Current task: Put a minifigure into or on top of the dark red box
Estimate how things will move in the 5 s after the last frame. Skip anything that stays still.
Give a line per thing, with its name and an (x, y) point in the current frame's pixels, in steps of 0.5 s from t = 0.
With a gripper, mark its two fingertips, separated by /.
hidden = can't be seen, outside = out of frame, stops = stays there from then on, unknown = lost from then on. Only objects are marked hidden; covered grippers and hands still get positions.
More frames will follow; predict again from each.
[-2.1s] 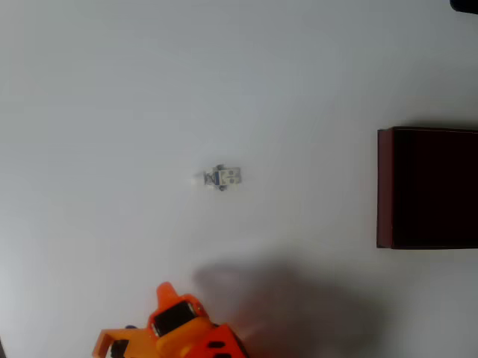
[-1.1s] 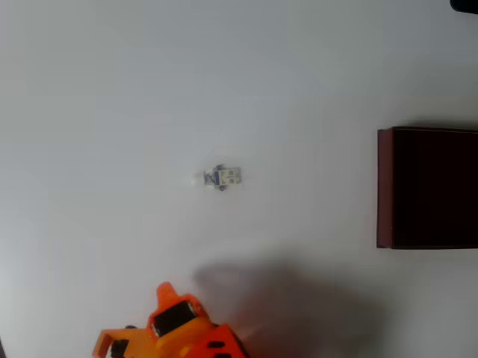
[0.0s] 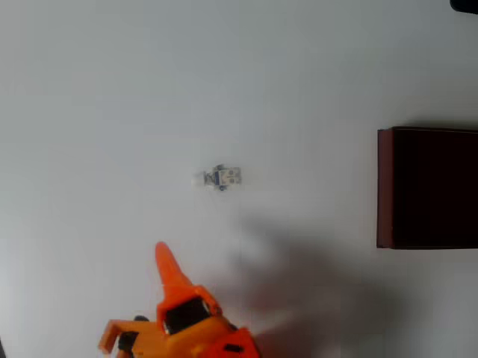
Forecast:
white minifigure: (217, 177) (217, 177) hidden hidden hidden hidden (102, 263) stops
gripper: (184, 275)/(167, 246) (199, 232)/(181, 190) (216, 202)/(204, 159) (226, 199)/(217, 158) (232, 200)/(225, 164) (231, 196)/(226, 166) (231, 192)/(231, 191) (216, 196)/(215, 176) (168, 238)/(164, 203) (106, 292)/(102, 258) (76, 289)/(72, 256)

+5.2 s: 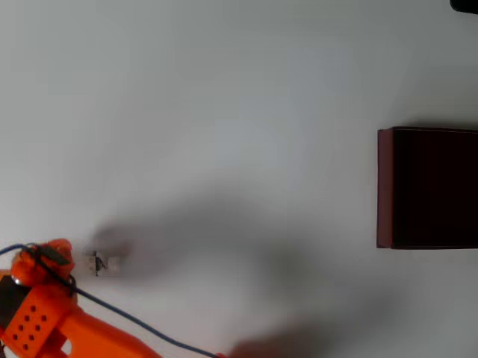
white minifigure: (102, 263) (102, 263) (102, 263) (102, 263) (110, 271) (131, 267) (206, 235) hidden hidden hidden hidden
gripper: (71, 282)/(67, 250) (67, 268)/(64, 238) (84, 272)/(82, 243) (93, 278)/(92, 249) (96, 280)/(95, 272) (106, 283)/(105, 274) (181, 242)/(180, 232) (298, 198)/(299, 188) (372, 149)/(374, 140) (423, 164)/(426, 156) (416, 176)/(426, 148)

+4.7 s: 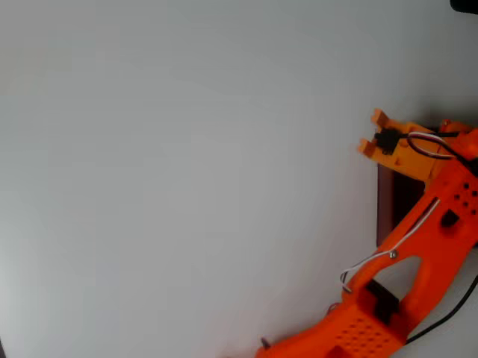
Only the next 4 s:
gripper: (433, 169)/(437, 159) (382, 176)/(389, 146) (262, 203)/(261, 175) (211, 228)/(207, 206) (206, 251)/(206, 251) (218, 267)/(218, 267) (212, 269)/(212, 269) stops

